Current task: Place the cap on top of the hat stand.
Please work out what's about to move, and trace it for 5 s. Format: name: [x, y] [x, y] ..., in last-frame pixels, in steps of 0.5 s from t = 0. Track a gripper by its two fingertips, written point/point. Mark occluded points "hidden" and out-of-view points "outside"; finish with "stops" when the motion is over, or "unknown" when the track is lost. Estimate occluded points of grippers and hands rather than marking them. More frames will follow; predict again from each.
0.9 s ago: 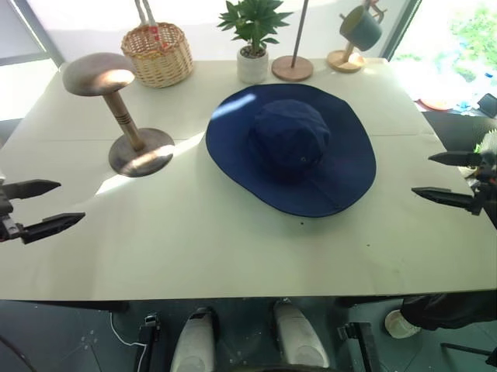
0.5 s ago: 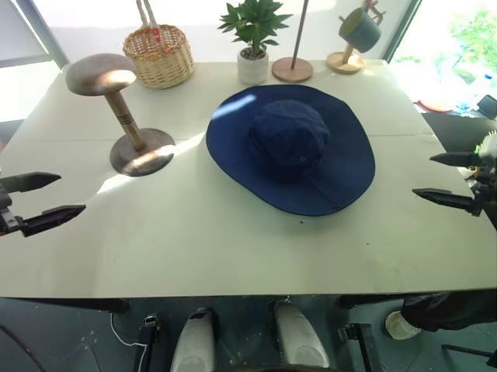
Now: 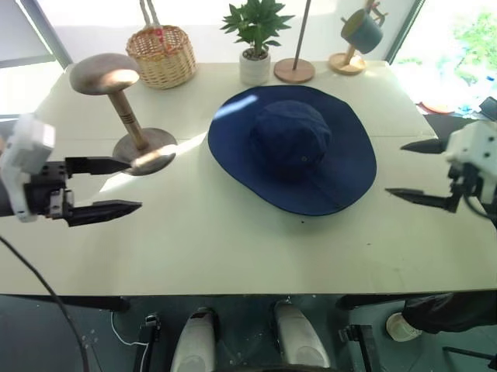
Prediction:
navy wide-brim hat: [290, 150] [290, 150] [290, 146] [301, 140] [279, 101] [214, 62] [140, 45] [104, 81] [90, 114] [94, 119] [94, 119]
left gripper: [131, 165]/[142, 204] [177, 164]/[179, 202] [176, 161]/[180, 199] [175, 161]/[180, 198] [133, 136]/[151, 167] [63, 132]/[94, 160] outside outside outside outside outside
right gripper: [400, 148]/[384, 189] [335, 201]/[322, 238] [314, 185]/[307, 216] [318, 188]/[314, 195] [283, 139]/[279, 142] [213, 40]/[211, 43] [122, 20]/[122, 24] [103, 75]/[104, 79] [115, 134]/[118, 137] [132, 155]/[138, 161] [155, 156]/[171, 174]

